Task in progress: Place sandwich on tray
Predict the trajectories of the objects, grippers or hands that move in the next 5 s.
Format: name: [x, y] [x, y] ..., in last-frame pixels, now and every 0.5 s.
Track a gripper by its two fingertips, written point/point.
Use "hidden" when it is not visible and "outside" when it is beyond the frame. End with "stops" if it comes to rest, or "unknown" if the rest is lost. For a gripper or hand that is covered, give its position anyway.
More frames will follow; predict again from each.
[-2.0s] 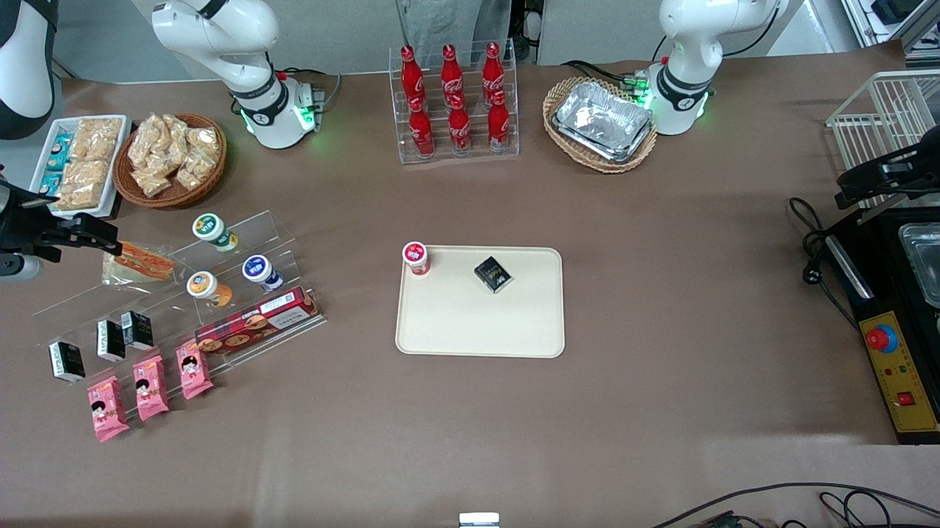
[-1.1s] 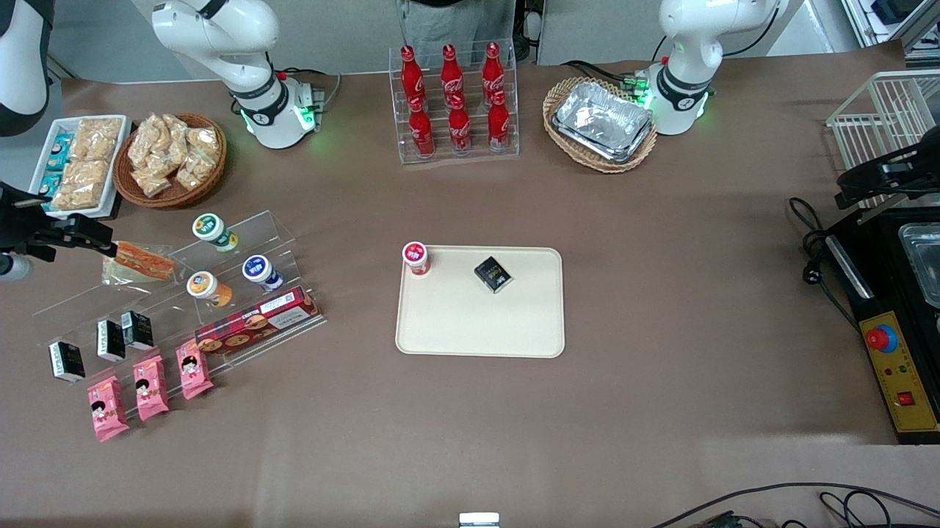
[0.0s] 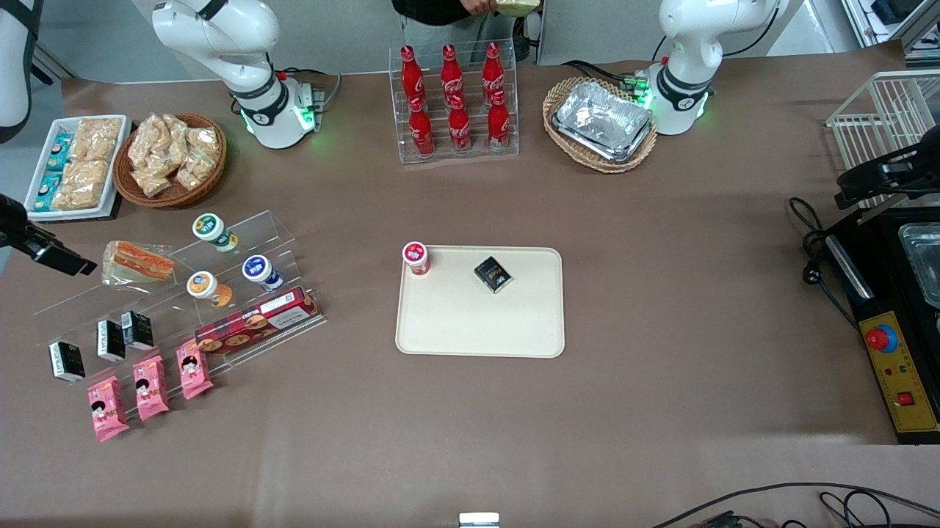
wrapped sandwich: [139, 263] [139, 263] [139, 263] [139, 263] [139, 263] [139, 263] [139, 263] [139, 263] [139, 263] [128, 259] [116, 252]
gripper: [55, 241]/[93, 268] [55, 233]/[77, 273] [63, 228]/[70, 275] [76, 232]/[74, 279] [104, 232]/[98, 275] [120, 237]/[109, 278] [129, 243]/[116, 281] [134, 244]/[122, 282] [134, 257]/[129, 274] [126, 256]/[121, 272] [101, 246]/[97, 264]

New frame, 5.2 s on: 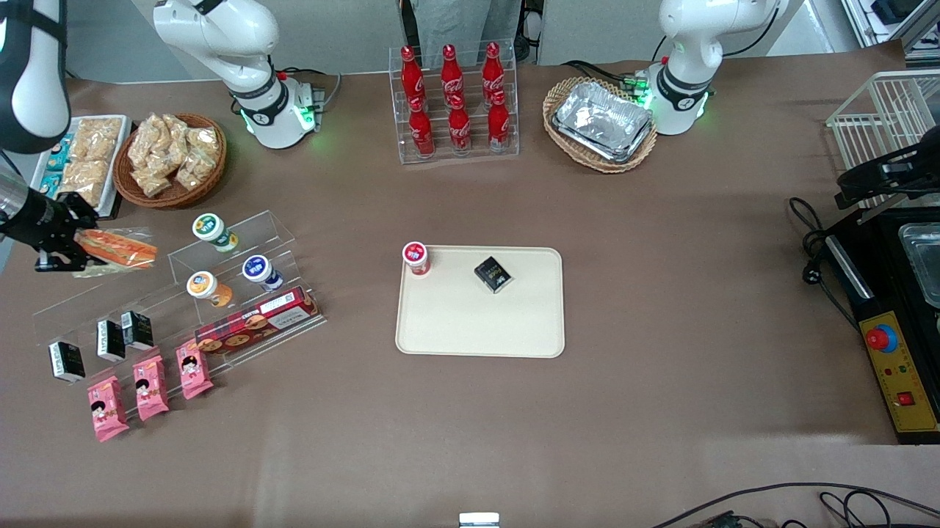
wrapped sandwich: [113, 249] [208, 247] [332, 255] [423, 279] [457, 296] [474, 308] [475, 315] [469, 324] [471, 329] stops
gripper: [109, 245]/[104, 264] [200, 242]/[195, 261] [331, 248]/[327, 267] [425, 272]/[421, 290] [459, 289]/[455, 306] [476, 299]/[471, 315] [479, 305]/[475, 321] [473, 317]/[468, 333] [477, 323]/[474, 338] [478, 324]/[476, 342] [475, 319]/[469, 354]

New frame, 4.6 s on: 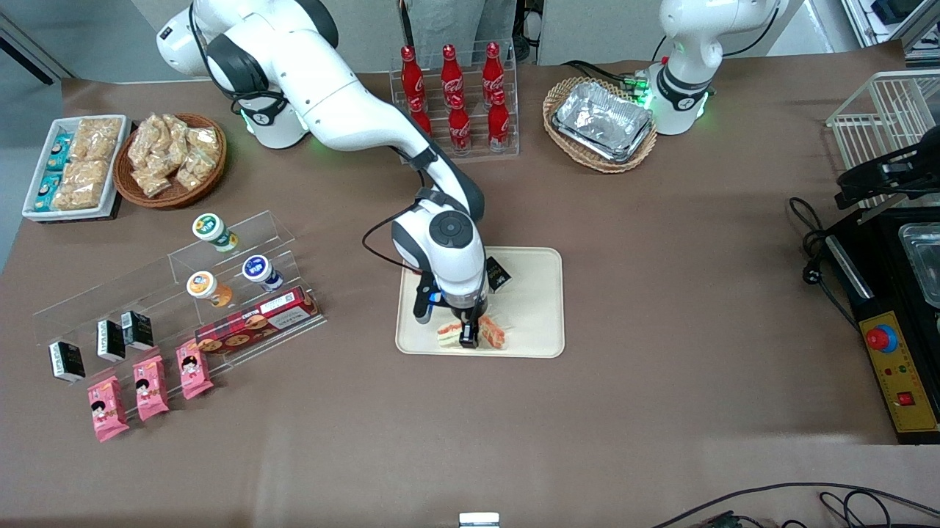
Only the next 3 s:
gripper: [478, 324]/[475, 345] [476, 319]/[469, 354] [477, 316]/[472, 352] [451, 293]/[458, 333] [346, 275]/[375, 312] [253, 289]/[299, 306] [123, 293]/[178, 294]

